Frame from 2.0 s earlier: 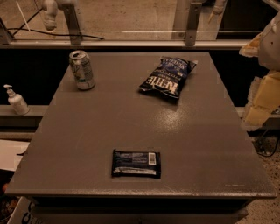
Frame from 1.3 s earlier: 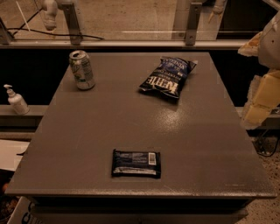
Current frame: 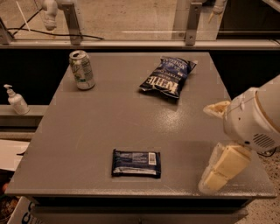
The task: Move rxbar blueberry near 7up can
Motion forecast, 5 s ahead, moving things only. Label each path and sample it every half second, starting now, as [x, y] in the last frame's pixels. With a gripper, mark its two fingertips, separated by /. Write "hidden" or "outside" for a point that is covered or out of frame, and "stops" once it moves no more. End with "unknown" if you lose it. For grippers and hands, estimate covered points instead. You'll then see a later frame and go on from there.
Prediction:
dark blue rxbar blueberry: [136, 164] [136, 164] [136, 164] [136, 164] [136, 164] [136, 164] [136, 164] [139, 160] [141, 156] [144, 148] [139, 140]
robot gripper: [204, 190]/[204, 110] [201, 195]/[202, 113] [197, 199]/[200, 116] [166, 199]/[178, 112] [135, 197]/[154, 109] [128, 200]/[147, 119] [126, 201]/[144, 127] [129, 182]/[142, 135] [132, 163]/[139, 142] [135, 155]/[142, 135] [130, 147]/[138, 128]

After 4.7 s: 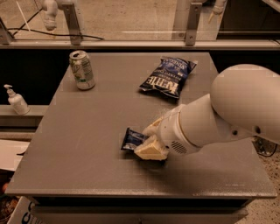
dark blue rxbar blueberry: [146, 145] [136, 138] [126, 130] [119, 122] [115, 111] [111, 100] [108, 91] [106, 84] [103, 81] [101, 81] [101, 91]
green and silver 7up can: [82, 70] [82, 70] [82, 70] [82, 70] [82, 70] [82, 70] [82, 70] [81, 70] [80, 69] [77, 68] [75, 68]
robot gripper: [136, 152]/[143, 133] [126, 144]/[135, 125] [117, 136]/[126, 118] [109, 127]/[118, 110] [105, 115]/[114, 100] [101, 102]/[110, 90] [99, 93]/[107, 82] [97, 87]/[105, 76] [94, 84]/[102, 73] [91, 82]/[100, 70] [82, 90]/[105, 59]

